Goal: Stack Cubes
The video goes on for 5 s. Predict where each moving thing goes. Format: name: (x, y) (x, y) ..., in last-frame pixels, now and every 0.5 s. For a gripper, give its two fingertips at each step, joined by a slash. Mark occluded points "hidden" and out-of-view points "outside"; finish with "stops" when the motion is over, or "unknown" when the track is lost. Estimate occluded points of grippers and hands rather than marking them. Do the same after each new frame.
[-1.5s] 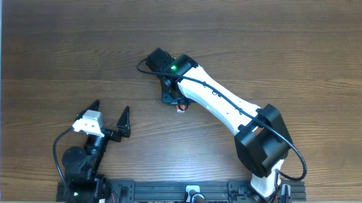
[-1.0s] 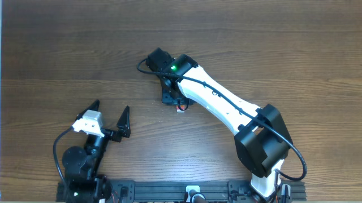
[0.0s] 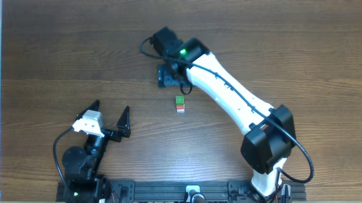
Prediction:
robot's right gripper: (167, 80)/(193, 79) (171, 75)/(194, 74) (171, 78)/(192, 76) (171, 78)/(190, 77) (171, 79)/(189, 77) (175, 79)/(186, 78) (179, 78)/(181, 78) (178, 72)/(180, 72) (179, 70)/(181, 69) (179, 80)/(183, 80) (181, 93)/(185, 93)

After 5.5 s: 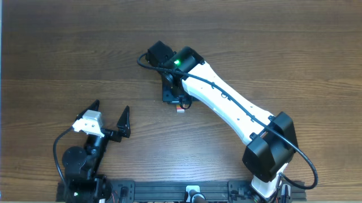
robot's right gripper: (179, 99)/(182, 99) (178, 99)/(182, 99) (177, 98)/(181, 98) (177, 100)/(181, 100) (177, 100)/(181, 100) (177, 100)/(181, 100) (177, 100)/(181, 100) (177, 100)/(181, 100) (177, 100)/(181, 100) (174, 100)/(184, 100) (167, 100)/(191, 100)

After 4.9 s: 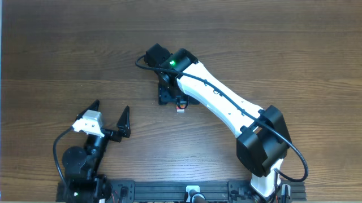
robot's right gripper: (168, 100)/(190, 100) (166, 94)/(193, 92) (211, 20)/(243, 20) (278, 2)/(320, 6) (308, 41)/(356, 49) (285, 98)/(329, 101) (260, 100)/(296, 99) (247, 100)/(278, 96) (242, 102)/(273, 98) (241, 104)/(271, 101) (241, 104)/(271, 101)

